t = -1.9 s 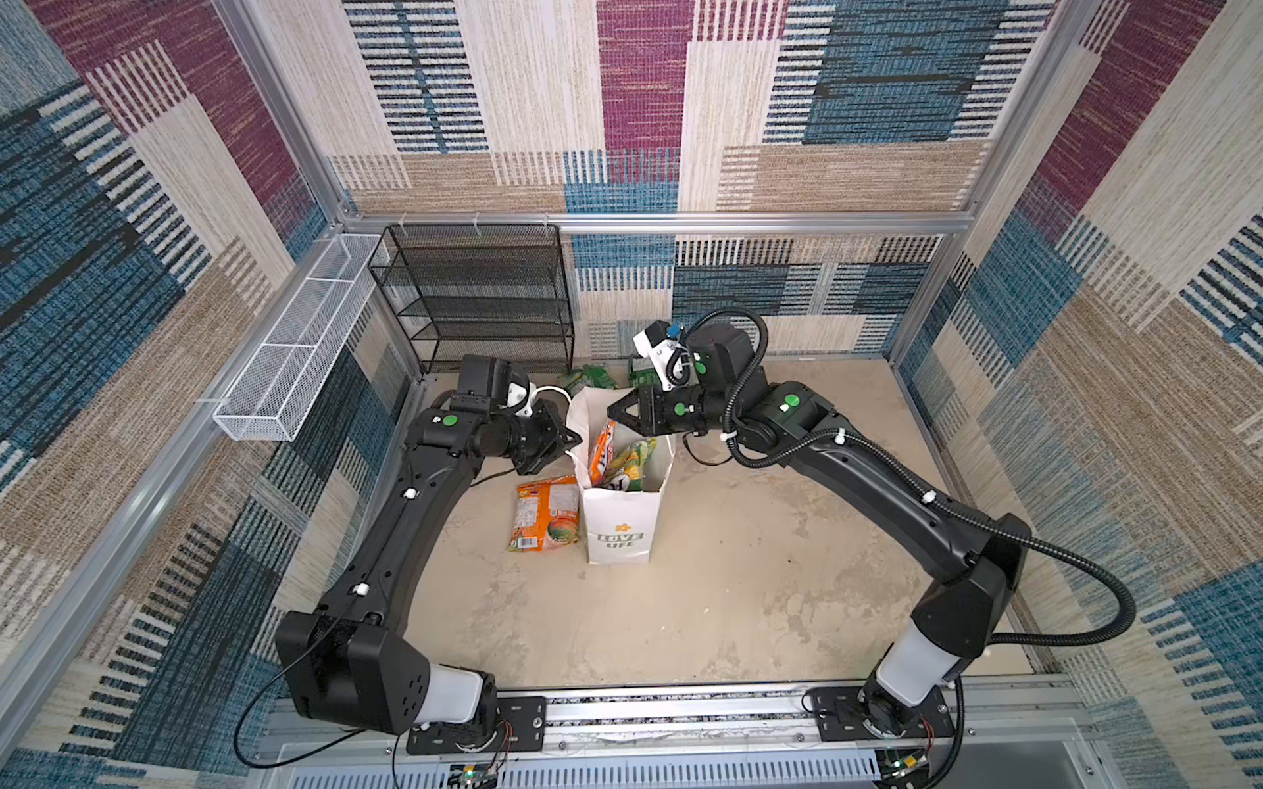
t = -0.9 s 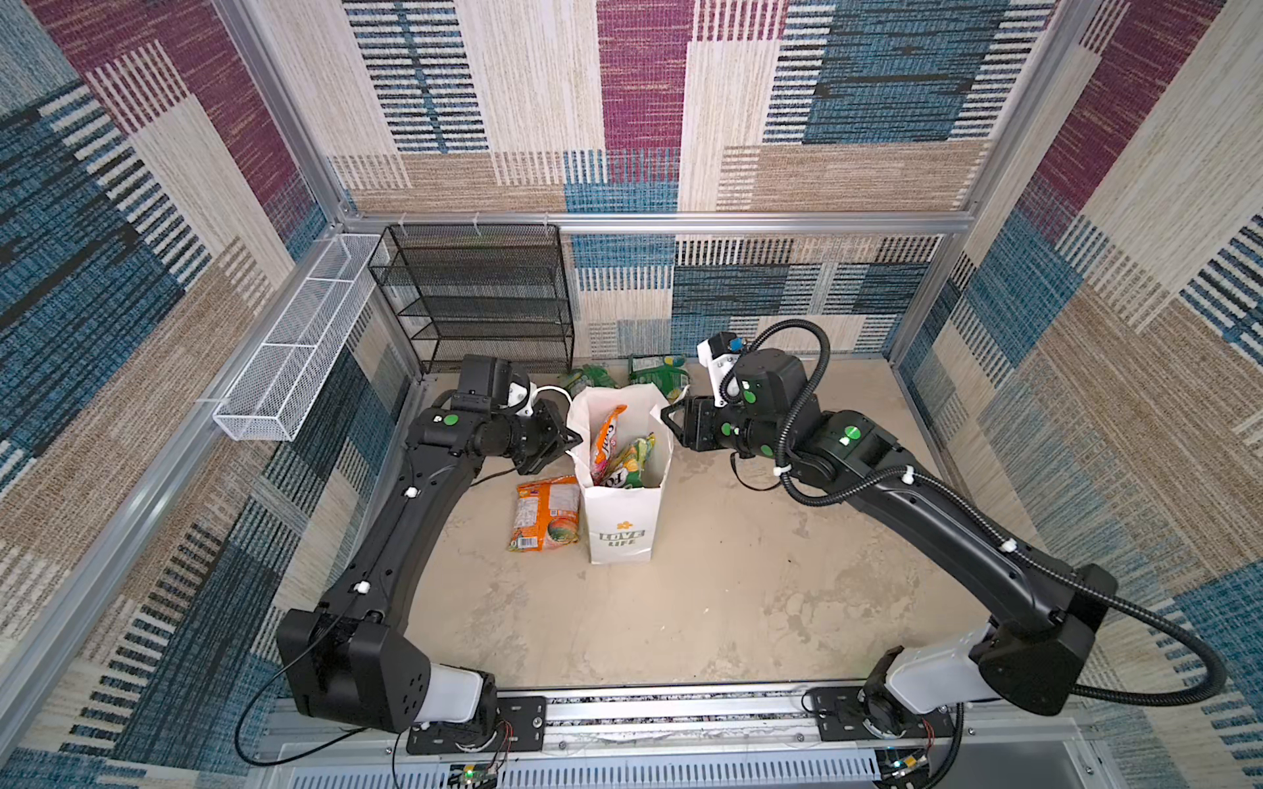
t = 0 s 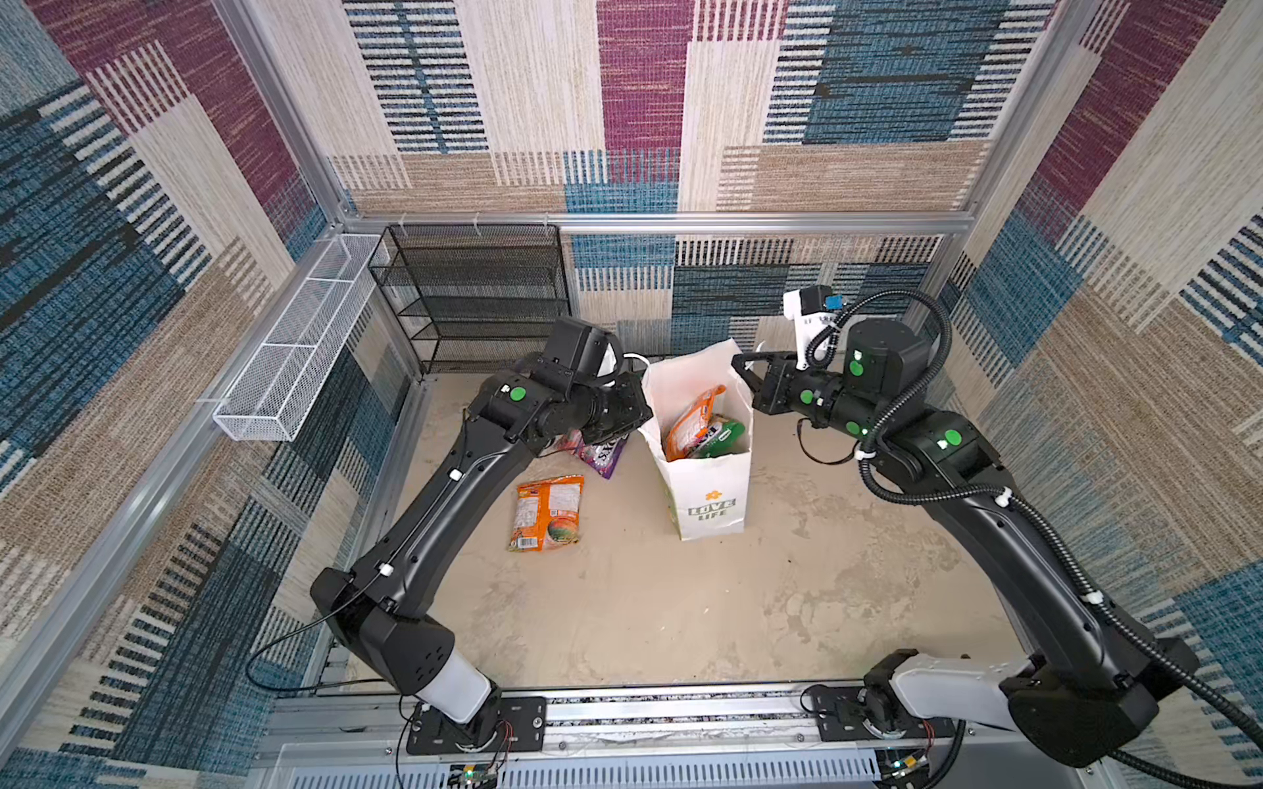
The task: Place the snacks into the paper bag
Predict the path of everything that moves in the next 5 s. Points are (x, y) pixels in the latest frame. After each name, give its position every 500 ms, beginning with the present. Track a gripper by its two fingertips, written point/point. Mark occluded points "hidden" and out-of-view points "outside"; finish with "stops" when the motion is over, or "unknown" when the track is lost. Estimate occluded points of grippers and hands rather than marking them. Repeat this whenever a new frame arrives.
white paper bag: (701, 438) (707, 466) (709, 474) (717, 476) (747, 458) (766, 460) (770, 462) (770, 462) (776, 468) stops
orange snack packet: (547, 513) (547, 513) (547, 513) (547, 513) (547, 513) (547, 513) (547, 513) (551, 511) (552, 503) (563, 473) (659, 409)
robot's left gripper: (651, 414)/(653, 413) (666, 431)/(674, 427) (633, 441)/(684, 428) (587, 429)/(643, 428) (532, 491)/(581, 468) (524, 534)/(569, 505) (529, 554)/(569, 527) (538, 549)/(564, 529) (549, 533)/(552, 531) (555, 503)/(560, 499) (641, 445)/(647, 444)
robot's right gripper: (735, 359)/(737, 359) (755, 394)/(756, 394) (760, 396)/(762, 395) (785, 383)/(786, 383) (785, 373)/(786, 373) (813, 394)/(814, 394) (818, 397)/(819, 397) (817, 401)/(818, 401) (822, 405)/(823, 405) (817, 420)/(818, 420) (819, 421)/(820, 421)

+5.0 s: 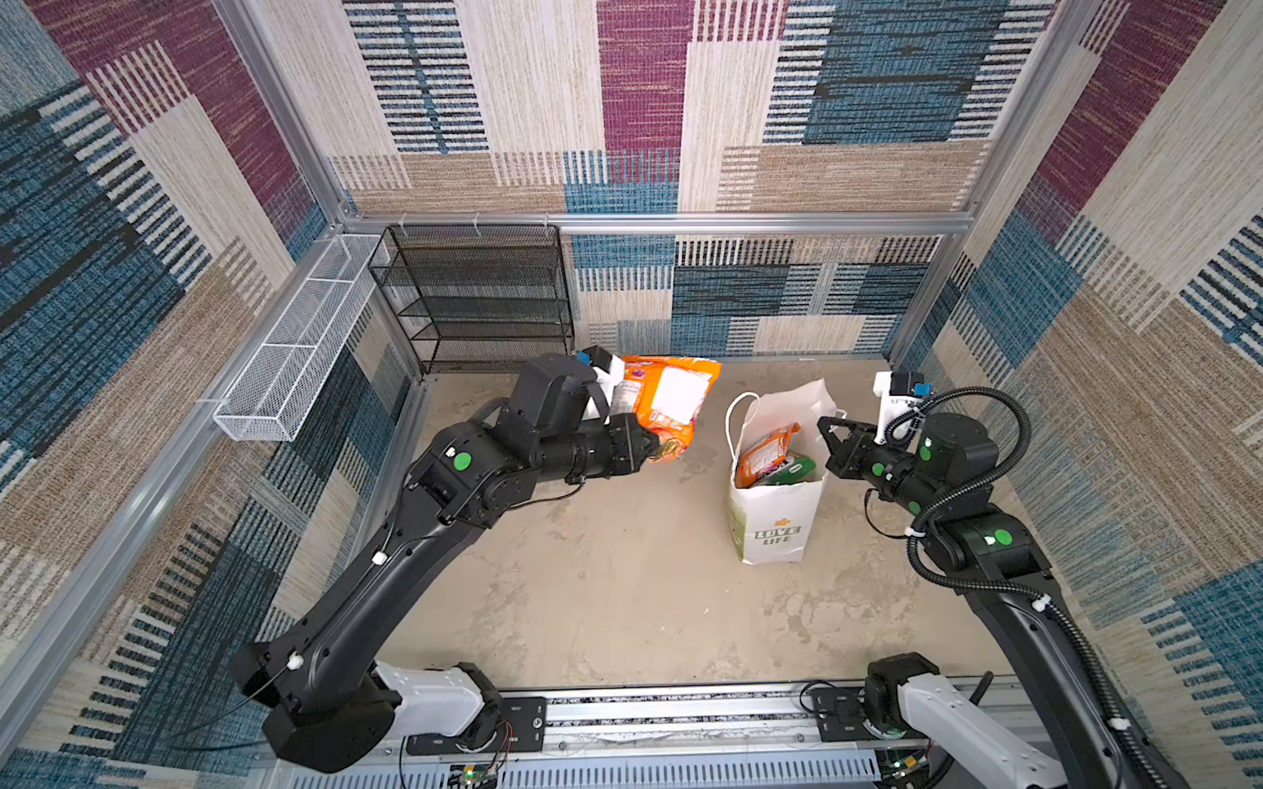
white paper bag: (782, 471) (782, 472) (782, 475) (781, 477) (780, 477) (778, 479) (771, 483) (734, 515) stops
orange snack packet: (665, 404) (799, 397) (798, 436) (781, 469) (777, 466) (774, 464) (766, 468) (712, 500) (712, 521) stops
robot's left gripper: (651, 443)/(657, 442) (761, 429)/(769, 431) (766, 453)/(773, 455) (768, 450)/(810, 467) (726, 429)/(793, 457) (710, 414)/(760, 429) (727, 410)/(729, 410) (707, 455)/(709, 456) (672, 452)/(733, 460) (648, 427)/(708, 438) (567, 448)/(620, 436)

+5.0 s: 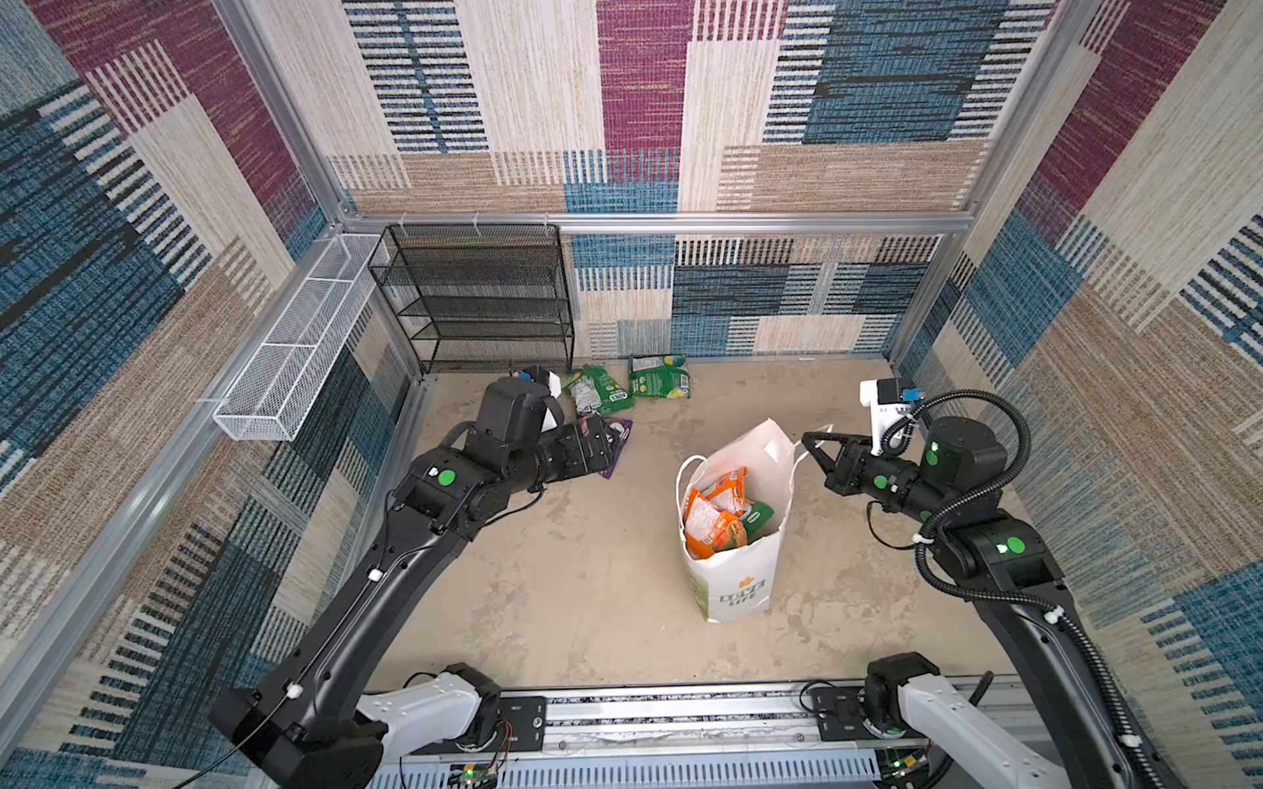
purple candy packet: (596, 444) (596, 444) (596, 444) (600, 440) (600, 439) (593, 433) (583, 414) (638, 438) (700, 465) (749, 479) (757, 470)
robot's left gripper: (565, 451)/(617, 437) (558, 464)/(600, 440) (564, 457)/(600, 435) (586, 457)/(605, 440) (593, 449)/(595, 447) (584, 441)/(588, 438) (571, 427)/(575, 424) (588, 428)/(593, 428) (680, 485)/(684, 488) (734, 481)/(740, 485) (733, 480)/(738, 484)

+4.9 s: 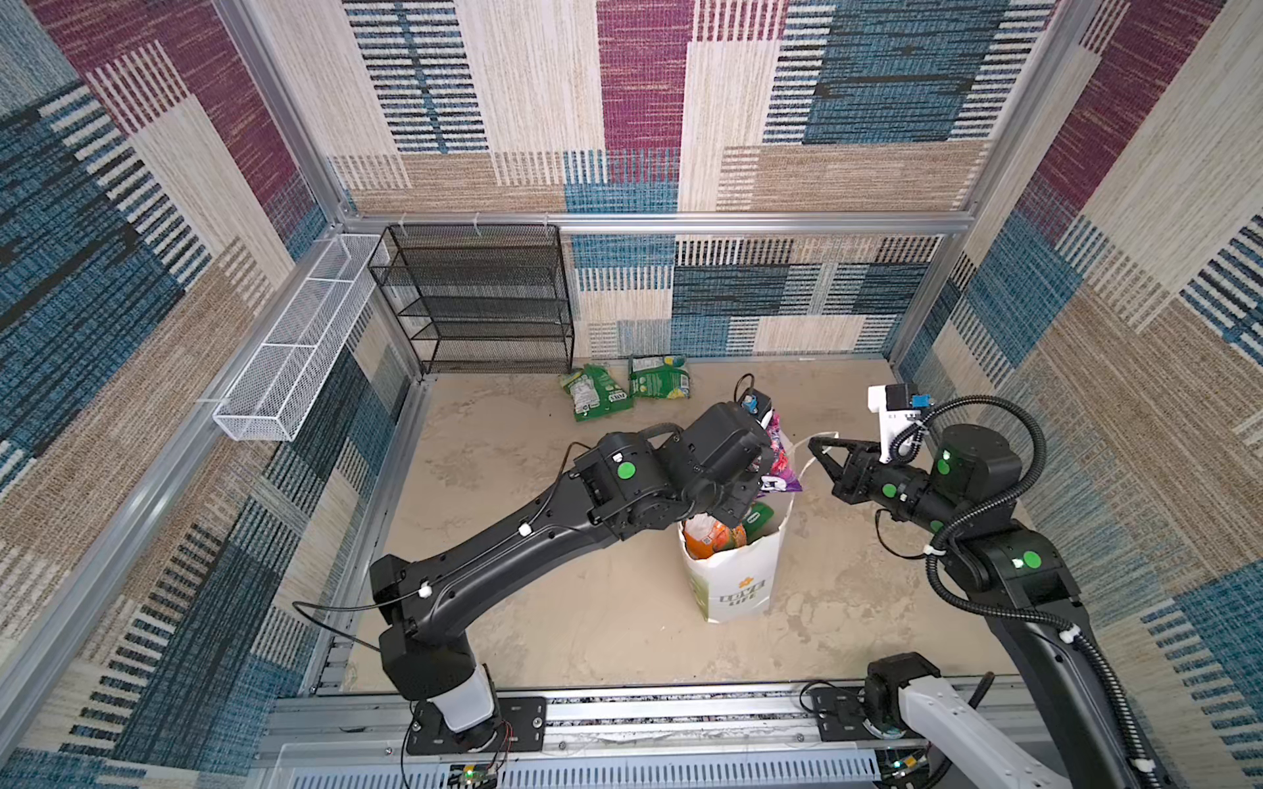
purple candy packet: (758, 462) (754, 495) (748, 507) (752, 495) stops
green and white snack packet: (596, 391) (596, 391) (596, 391) (596, 391) (596, 391) (596, 391) (596, 391) (596, 391) (599, 391) (601, 398) (604, 415)
robot's left gripper: (734, 473)/(740, 476) (722, 496)/(727, 500) (717, 490)/(738, 503) (718, 478)/(762, 507) (604, 445)/(656, 463) (581, 444)/(624, 431) (564, 421)/(596, 399) (571, 416)/(596, 397) (584, 414)/(599, 402) (595, 413)/(598, 410) (599, 429)/(602, 426)

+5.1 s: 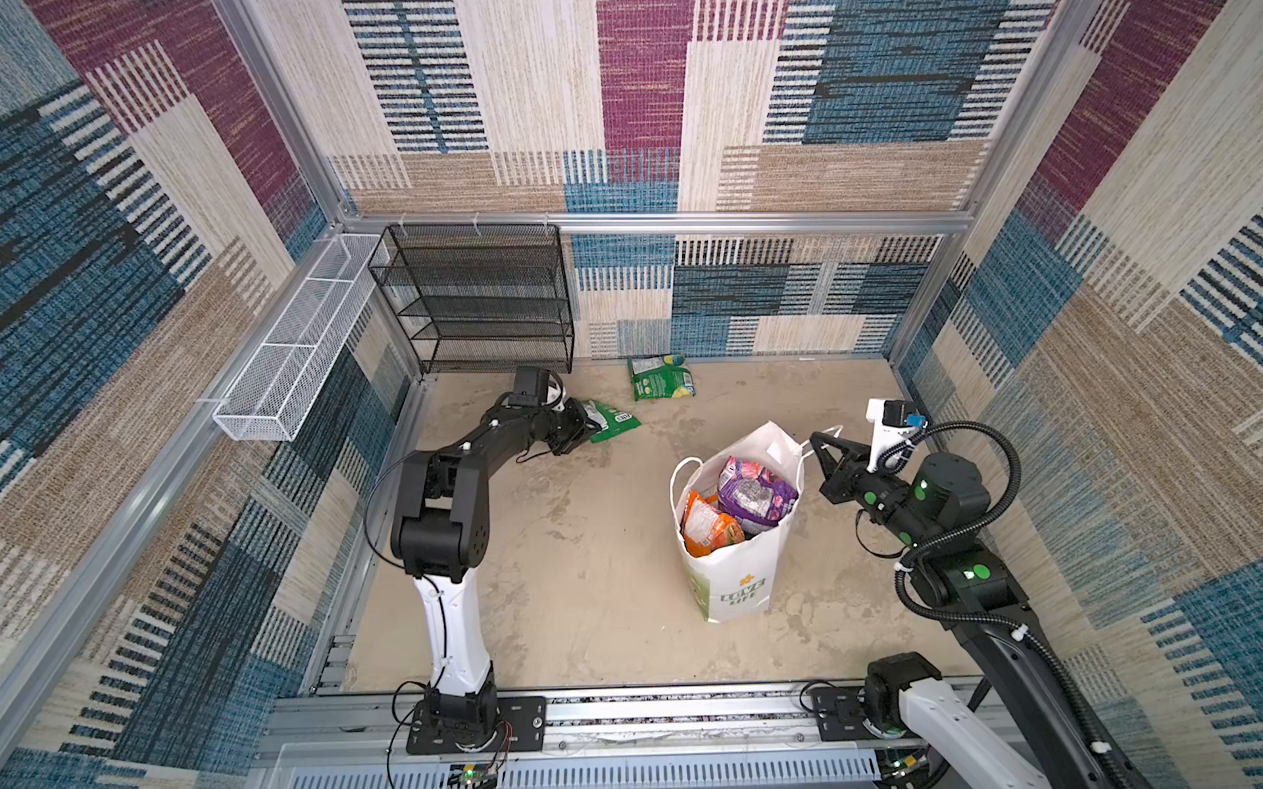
green and white snack packet: (604, 418) (588, 420) (614, 398) (727, 424) (753, 475) (743, 489) (740, 499) (742, 504) (746, 504) (741, 508) (738, 513)
robot's left gripper: (598, 430)/(601, 427) (581, 424)/(584, 421) (601, 404)/(605, 403) (718, 431)/(723, 433) (750, 488)/(755, 491) (725, 484)/(731, 488) (713, 475)/(719, 478) (732, 528)/(737, 533) (719, 493)/(743, 509) (733, 486)/(750, 497) (744, 510)/(749, 513)

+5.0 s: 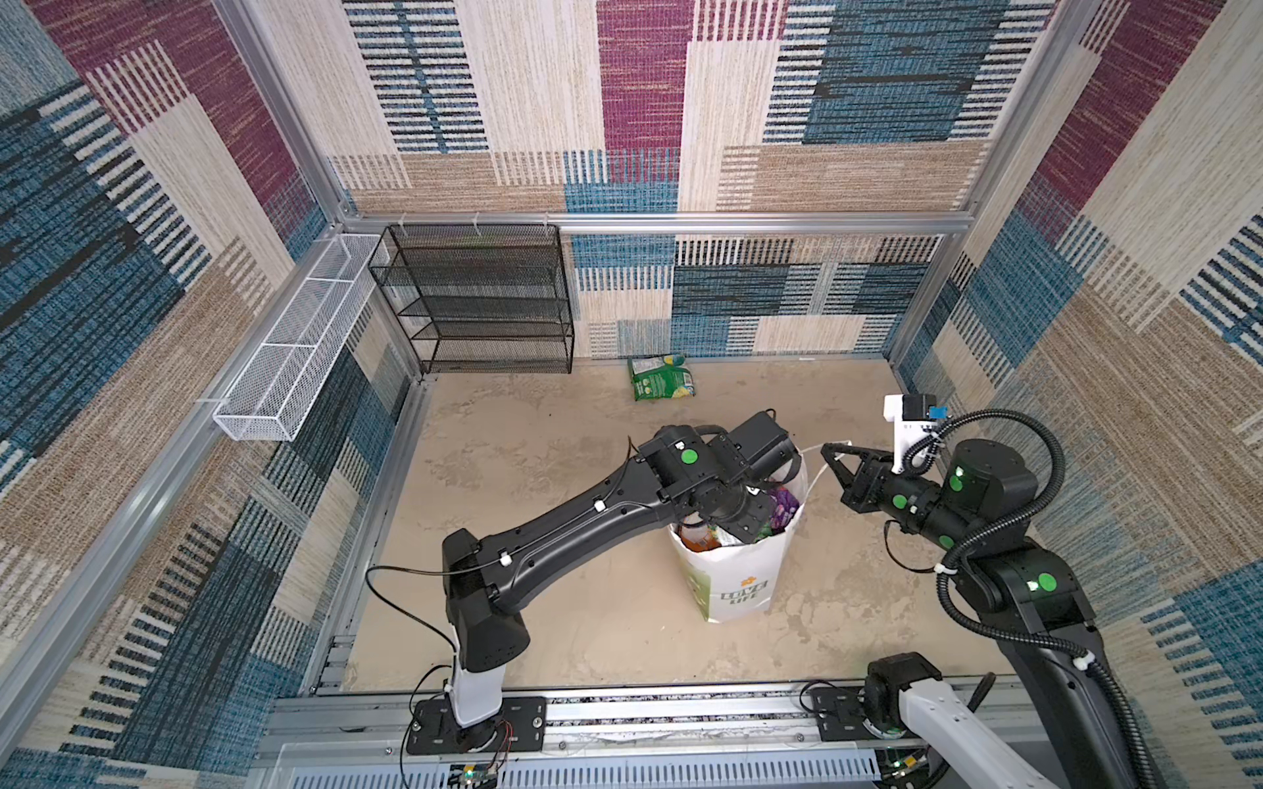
green and yellow snack packet: (661, 377) (661, 377) (661, 377) (661, 377) (661, 377) (661, 377) (661, 377) (661, 377) (664, 378) (650, 394) (600, 408)
robot's left gripper: (742, 511)/(747, 514) (733, 516)/(743, 523) (730, 471)/(762, 489) (634, 437)/(680, 465) (580, 423)/(621, 410) (606, 431)/(635, 406) (623, 412)/(648, 393) (636, 395)/(653, 382) (646, 389)/(647, 388) (637, 379)/(638, 377) (588, 396)/(589, 394)

